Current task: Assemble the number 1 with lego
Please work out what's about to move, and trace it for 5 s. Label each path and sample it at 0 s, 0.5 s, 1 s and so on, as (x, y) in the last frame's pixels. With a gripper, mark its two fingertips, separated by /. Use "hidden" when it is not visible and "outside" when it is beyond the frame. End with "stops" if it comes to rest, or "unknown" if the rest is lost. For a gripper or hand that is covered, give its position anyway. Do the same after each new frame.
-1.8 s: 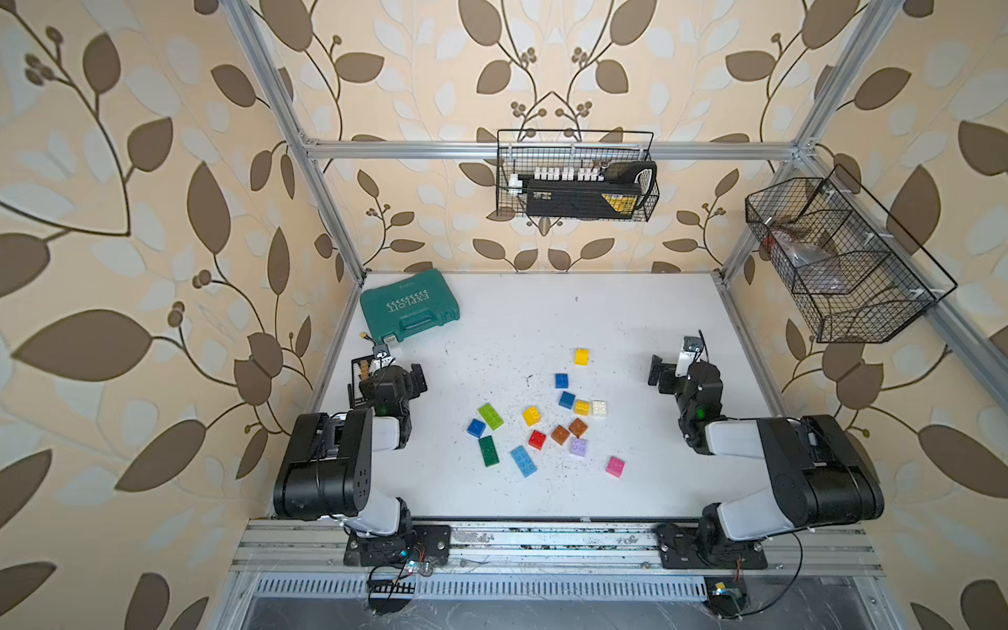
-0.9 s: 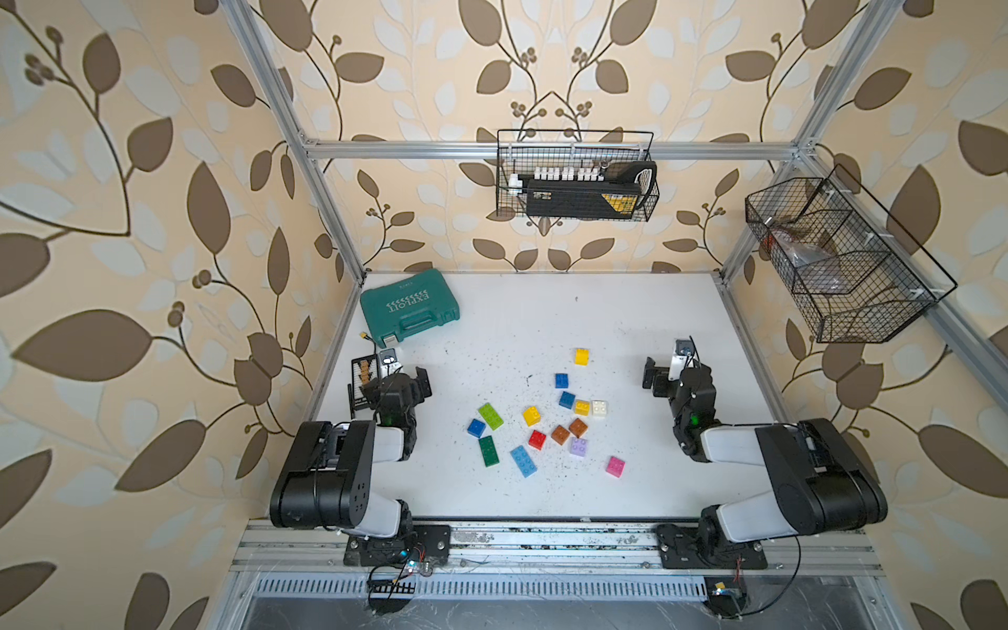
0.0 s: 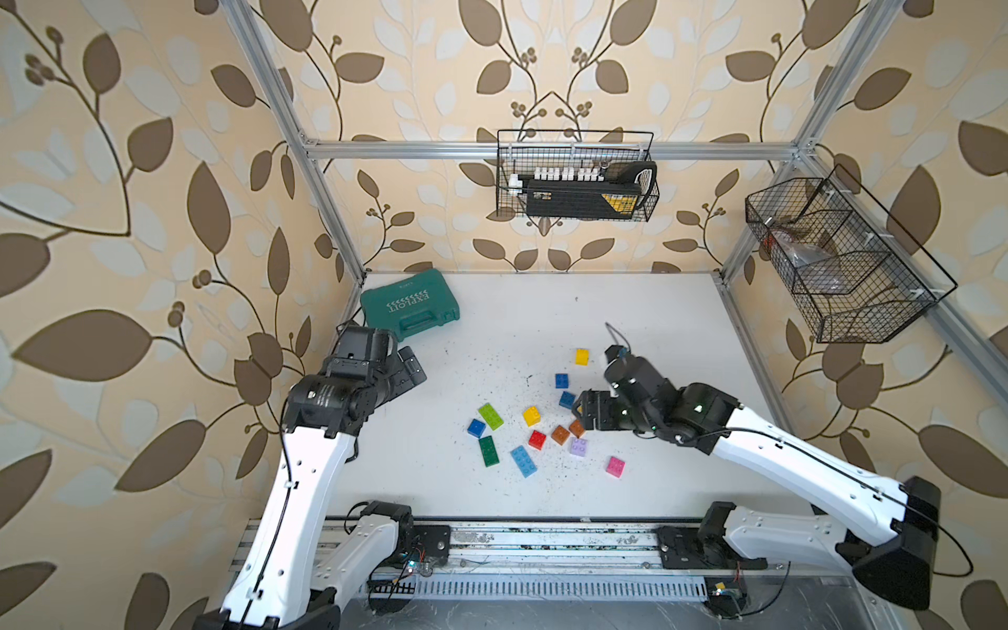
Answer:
long light blue lego brick: (523, 460) (523, 460) (520, 451) (509, 423) (499, 402) hidden (499, 402) (499, 402) (499, 402) (507, 407) (516, 414)
long lime green lego brick: (490, 416) (490, 416) (490, 416) (482, 411) (471, 405) stops
red lego brick: (537, 439) hidden hidden hidden (517, 394) hidden hidden hidden hidden hidden hidden
yellow lego brick: (531, 414) hidden hidden hidden hidden hidden (542, 389) (542, 389) (542, 389) hidden hidden
left gripper: (398, 359)/(419, 367) (422, 378)/(441, 393) (439, 383)/(455, 402) (443, 375)/(458, 394) (443, 375)/(458, 394) (440, 376)/(455, 394) stops
right gripper: (580, 397)/(580, 424) (548, 435)/(573, 453) (525, 451)/(564, 462) (513, 426)/(552, 432) (502, 395)/(545, 395) (492, 410)/(539, 411) (481, 397)/(528, 412) (478, 390)/(523, 412) (480, 391)/(523, 413) (488, 399)/(530, 416) (494, 411)/(538, 420)

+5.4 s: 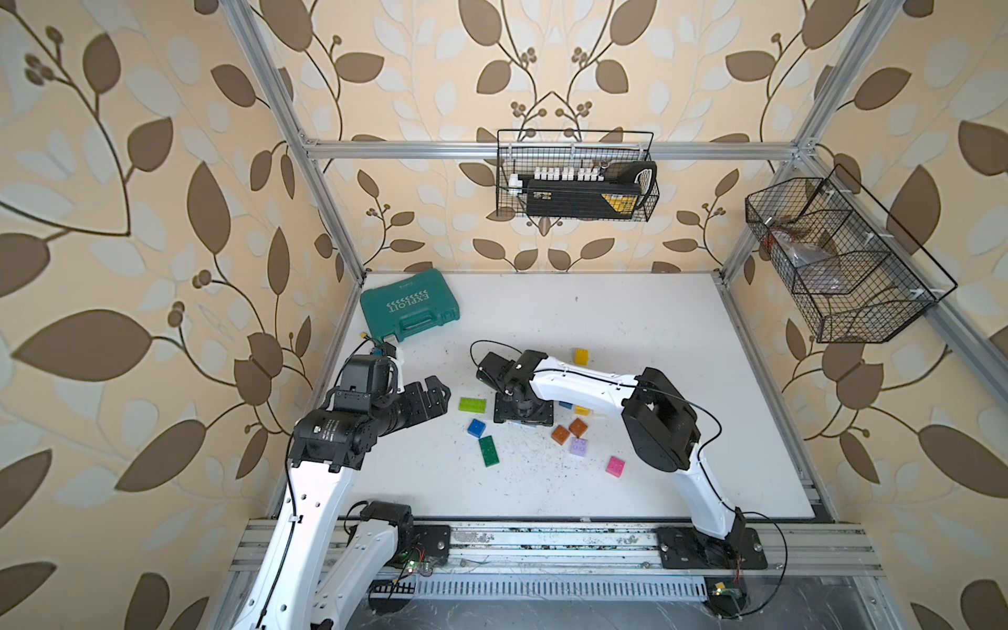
right gripper: (498, 421)/(545, 424) (506, 422)/(545, 422) (507, 427)/(553, 419) (516, 432)/(566, 417) (546, 432)/(593, 417) (552, 438)/(589, 418) (554, 443)/(584, 423) (553, 442)/(580, 422) (551, 438)/(575, 422) (552, 438)/(572, 424) (547, 431)/(566, 424)

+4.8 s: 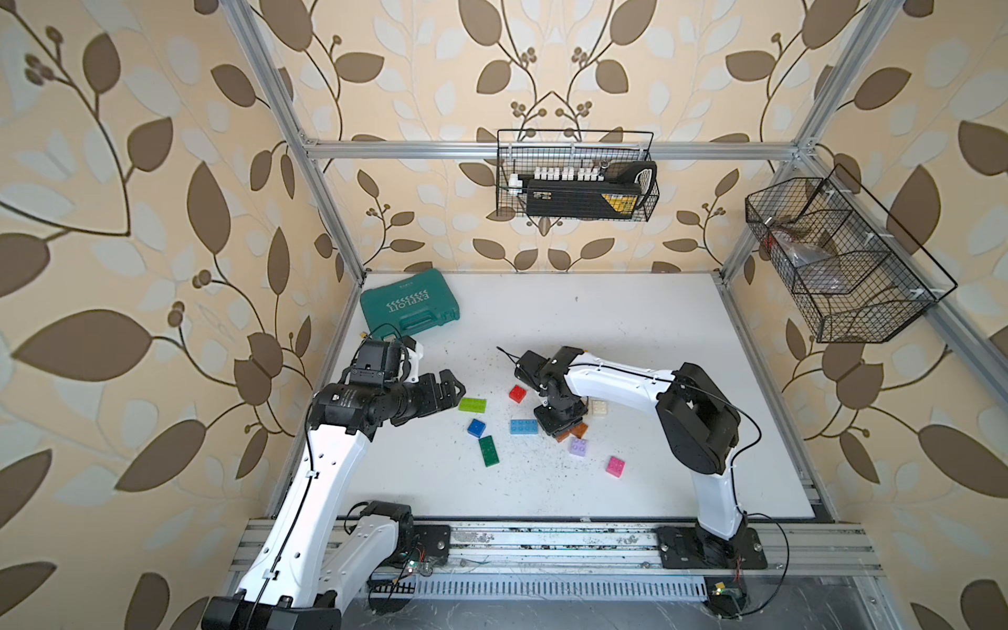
long light blue lego brick: (523, 427) (523, 427) (523, 427) (523, 427) (523, 427) (523, 427) (523, 427) (524, 427) (529, 426) (538, 424) (550, 422)
brown lego brick: (559, 433) (546, 426) (526, 415) (526, 418) (526, 421) (523, 427) (524, 424) (524, 424) (528, 424) (537, 422) (551, 421)
right gripper: (551, 435)/(570, 425) (537, 424)/(557, 420) (517, 415)/(537, 413) (517, 417)/(537, 417) (517, 420)/(537, 420) (512, 424)/(534, 425) (515, 422)/(535, 422) (513, 422)/(535, 422) (518, 422)/(539, 422) (527, 421)/(549, 422) (540, 419)/(564, 421)

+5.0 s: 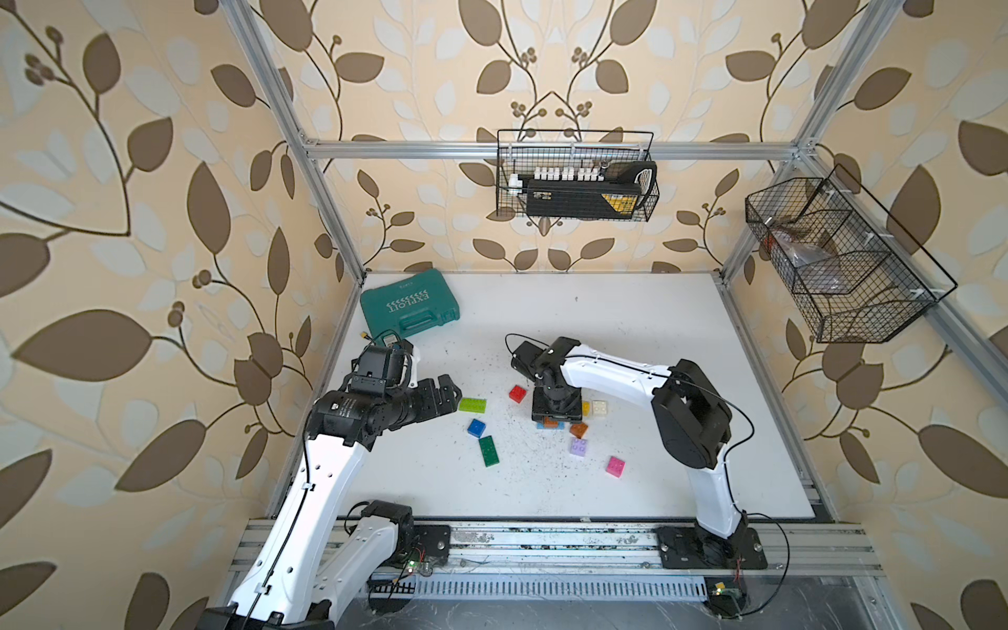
dark blue lego brick: (476, 427) (476, 427) (476, 427) (476, 427) (476, 427) (479, 426) (501, 419) (501, 419) (500, 419) (497, 418) (507, 409)
left gripper: (446, 376)/(461, 395) (455, 372)/(473, 393) (459, 389)/(508, 379) (450, 422)/(502, 404) (449, 436)/(500, 420) (458, 434)/(507, 418) (476, 422)/(523, 408) (475, 416)/(517, 410) (483, 420)/(511, 418) (486, 416)/(508, 415) (498, 407)/(517, 405)
right gripper: (540, 419)/(564, 421) (575, 409)/(615, 416) (600, 383)/(602, 404) (594, 376)/(589, 397) stops

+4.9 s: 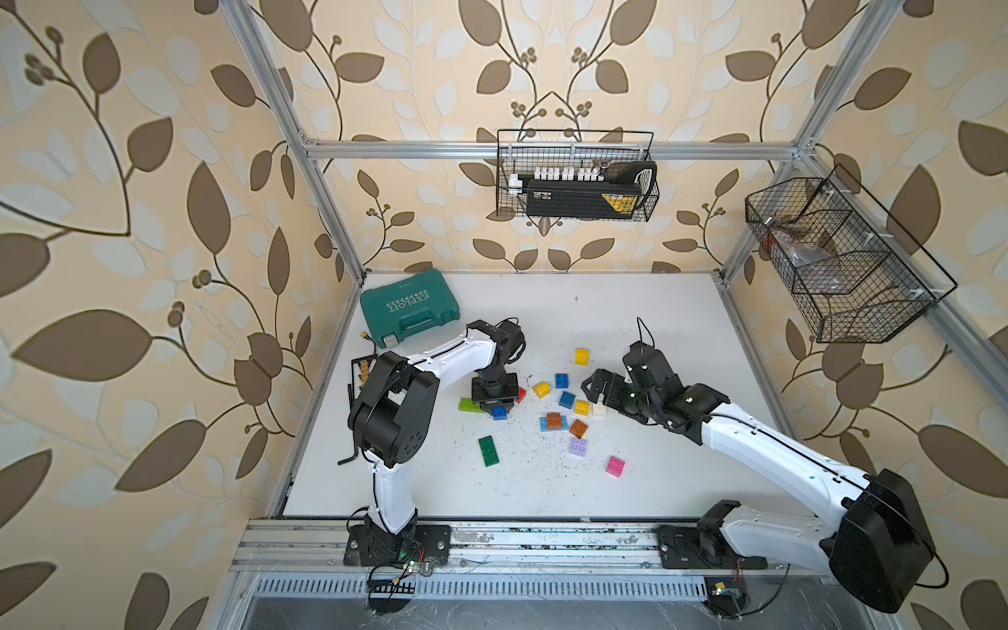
dark blue lego brick: (499, 411) (540, 400) (549, 406) (553, 411) stops
left gripper: (490, 409)/(509, 408) (531, 398)/(551, 395) (540, 405)/(560, 402) (543, 410)/(564, 407) stops

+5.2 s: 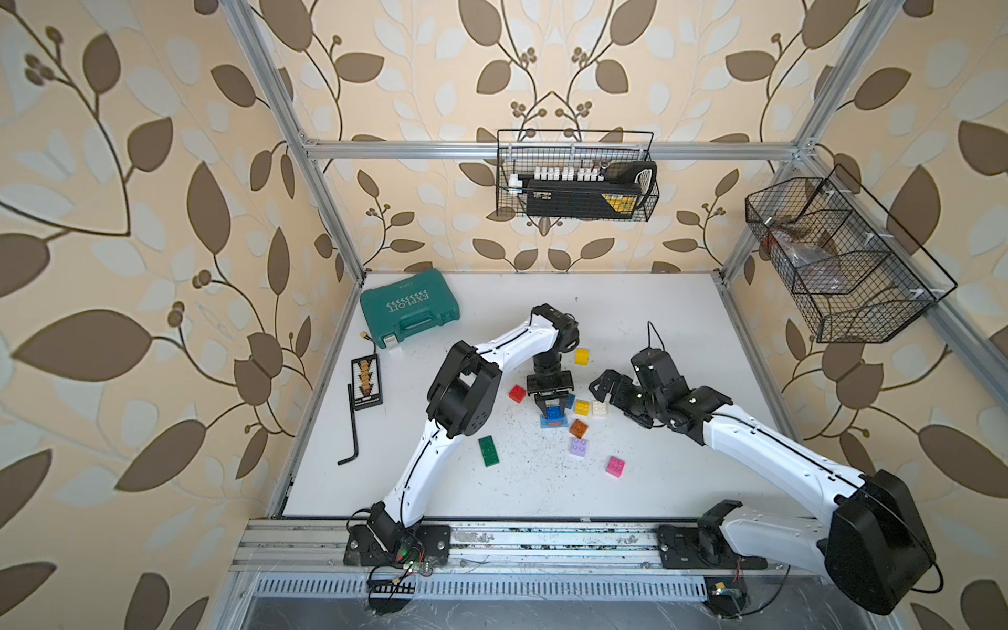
dark blue lego brick: (554, 413) (554, 412) (554, 411) (555, 411) (557, 410) (550, 415) (536, 424) (537, 411) stops
left gripper: (545, 413)/(564, 409) (545, 411)/(564, 409) (545, 409)/(564, 409) (545, 409)/(564, 409) (548, 408)/(567, 410) (541, 412)/(561, 415) (525, 422)/(547, 423) (517, 414)/(553, 416) (515, 398)/(554, 402) (469, 400)/(526, 395) (452, 419)/(506, 402)
right gripper: (599, 375)/(594, 395) (599, 375)/(594, 395) (599, 375)/(594, 395) (599, 375)/(594, 395) (599, 375)/(594, 395) (599, 375)/(595, 395) (599, 375)/(595, 395) (599, 375)/(595, 395) (599, 376)/(595, 397) (584, 375)/(627, 395) (570, 387)/(611, 398)

